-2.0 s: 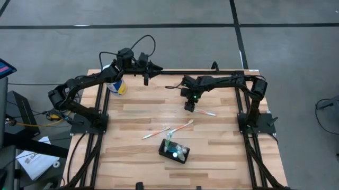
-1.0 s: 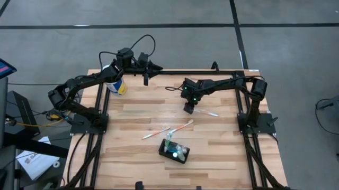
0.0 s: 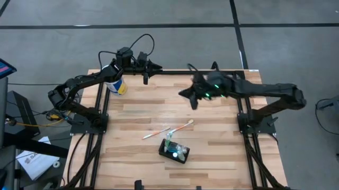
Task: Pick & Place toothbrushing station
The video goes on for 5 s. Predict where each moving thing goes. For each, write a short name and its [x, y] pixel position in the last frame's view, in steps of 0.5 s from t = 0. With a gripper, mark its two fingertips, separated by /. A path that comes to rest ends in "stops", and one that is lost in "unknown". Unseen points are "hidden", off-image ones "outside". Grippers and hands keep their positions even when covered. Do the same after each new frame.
orange and white toothbrush: [182, 101] [188, 125] [189, 134] [184, 140] [181, 142] [180, 143] [182, 145] [183, 147] [183, 149] stops
robot's left gripper: [162, 68]/[163, 70] [163, 69]/[163, 71] [164, 72]/[164, 74] [164, 72]/[165, 74] [165, 73]/[165, 76] [165, 75]/[165, 77] [167, 79]/[167, 81] [167, 79]/[167, 81] [167, 79]/[167, 82] [169, 82]/[169, 84] [171, 79]/[171, 81]
robot's right gripper: [178, 92]/[178, 92] [188, 113]/[188, 113] [187, 126]/[187, 126] [182, 131]/[182, 131] [175, 133]/[175, 133] [174, 134]/[174, 134] [178, 139]/[178, 139] [180, 141]/[180, 141] [180, 141]/[180, 141] [181, 147]/[181, 147] [184, 144]/[185, 143]

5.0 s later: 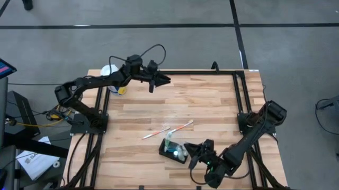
orange and white toothbrush: [156, 133] [156, 133] [156, 133] [156, 133] [156, 133] [156, 133] [156, 133] [154, 130] [157, 122] [166, 102] [158, 97]
robot's left gripper: [171, 79]/[171, 81] [163, 71]/[162, 74] [152, 90]/[152, 92] [153, 117]/[154, 120] [162, 122]/[163, 125] [166, 122]/[167, 125] [166, 126]/[167, 129] [168, 128]/[169, 130] [170, 124]/[170, 124] [176, 95]/[176, 95] [160, 84]/[160, 84]
robot's right gripper: [184, 144]/[185, 143] [189, 138]/[194, 131] [203, 95]/[208, 88] [208, 92]/[212, 83] [204, 98]/[207, 89] [204, 94]/[207, 85] stops

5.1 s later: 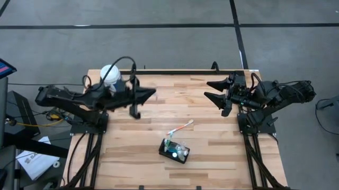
orange and white toothbrush: [156, 97] [153, 133] [158, 156] [167, 155] [158, 141] [158, 141] [162, 143] [164, 147] [166, 150] stops
robot's left gripper: [156, 89]/[156, 89] [154, 129]/[154, 129] [158, 155]/[158, 155] [169, 154]/[169, 154] [160, 138]/[160, 138] [159, 138]/[159, 138] [162, 142]/[162, 142] [166, 145]/[166, 145] [169, 151]/[169, 151] [168, 153]/[168, 153] [166, 146]/[163, 153]
robot's right gripper: [204, 93]/[207, 83] [193, 99]/[196, 90] [189, 103]/[191, 93] [194, 111]/[195, 100] [195, 114]/[196, 103] [194, 113]/[196, 102] [194, 114]/[195, 102] [193, 115]/[195, 103] [193, 118]/[194, 105] stops

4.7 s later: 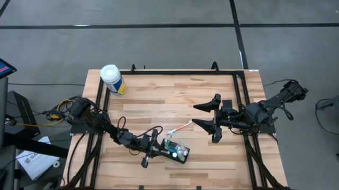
orange toothbrush with yellow bristles: [181, 127] [181, 127] [181, 127] [181, 127] [181, 127] [181, 127] [181, 127] [181, 127] [182, 128] [183, 122] [191, 89]
robot's left gripper: [168, 152]/[167, 154] [163, 132]/[161, 140] [164, 105]/[165, 109] [179, 109]/[180, 113] [179, 114]/[181, 117] [179, 122]/[180, 126] [176, 126]/[177, 130] [172, 126]/[173, 129] [173, 132]/[173, 135] [177, 121]/[178, 122] [187, 91]/[187, 91]
robot's right gripper: [192, 120]/[193, 107] [193, 117]/[194, 105] [193, 107]/[195, 95] [198, 97]/[200, 85] [201, 87]/[204, 77] [200, 85]/[203, 75] [199, 84]/[203, 75] [199, 83]/[202, 73] [199, 83]/[202, 74] [199, 82]/[203, 73] [201, 74]/[208, 67]

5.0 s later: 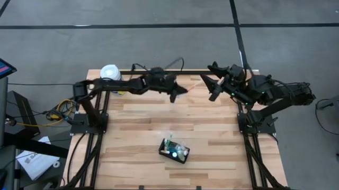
orange toothbrush with yellow bristles: [191, 89] [182, 66] [179, 58] [181, 63] [184, 68] [184, 68] [185, 69] [185, 71] [180, 76] [172, 76] [166, 72]
robot's left gripper: [187, 91]/[187, 91] [175, 58]/[175, 58] [177, 67]/[177, 67] [179, 71]/[179, 71] [181, 75]/[181, 75] [181, 75]/[181, 76] [181, 74]/[181, 76] [173, 66]/[173, 68] [168, 59]/[168, 64] [169, 62]/[167, 66] [168, 62]/[166, 67]
robot's right gripper: [201, 74]/[208, 67] [197, 68]/[202, 61] [185, 66]/[188, 59] [185, 68]/[187, 61] [180, 71]/[182, 63] [182, 67]/[183, 63] [181, 67]/[181, 67] [187, 69]/[187, 69] [178, 76]/[178, 76] [168, 77]/[168, 76] [164, 72]/[164, 71]

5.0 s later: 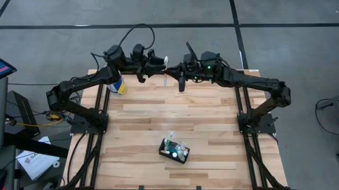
orange toothbrush with yellow bristles: [166, 72] [165, 72] [165, 73] [164, 73] [159, 86] [157, 108] [160, 125] [163, 138] [165, 148] stops
robot's left gripper: [168, 62]/[166, 67] [167, 62]/[167, 64] [167, 62]/[167, 62] [167, 60]/[167, 60] [167, 80]/[167, 80] [157, 99]/[157, 99] [163, 129]/[163, 129] [164, 146]/[164, 146] [167, 146]/[167, 146] [163, 138]/[163, 138] [164, 146]/[164, 146]
robot's right gripper: [164, 72]/[164, 71] [163, 74]/[164, 74] [163, 75]/[163, 75] [165, 78]/[167, 71] [194, 67]/[196, 61] [197, 69]/[199, 64] [186, 84]/[188, 78] [184, 90]/[186, 84] [185, 95]/[187, 89] stops

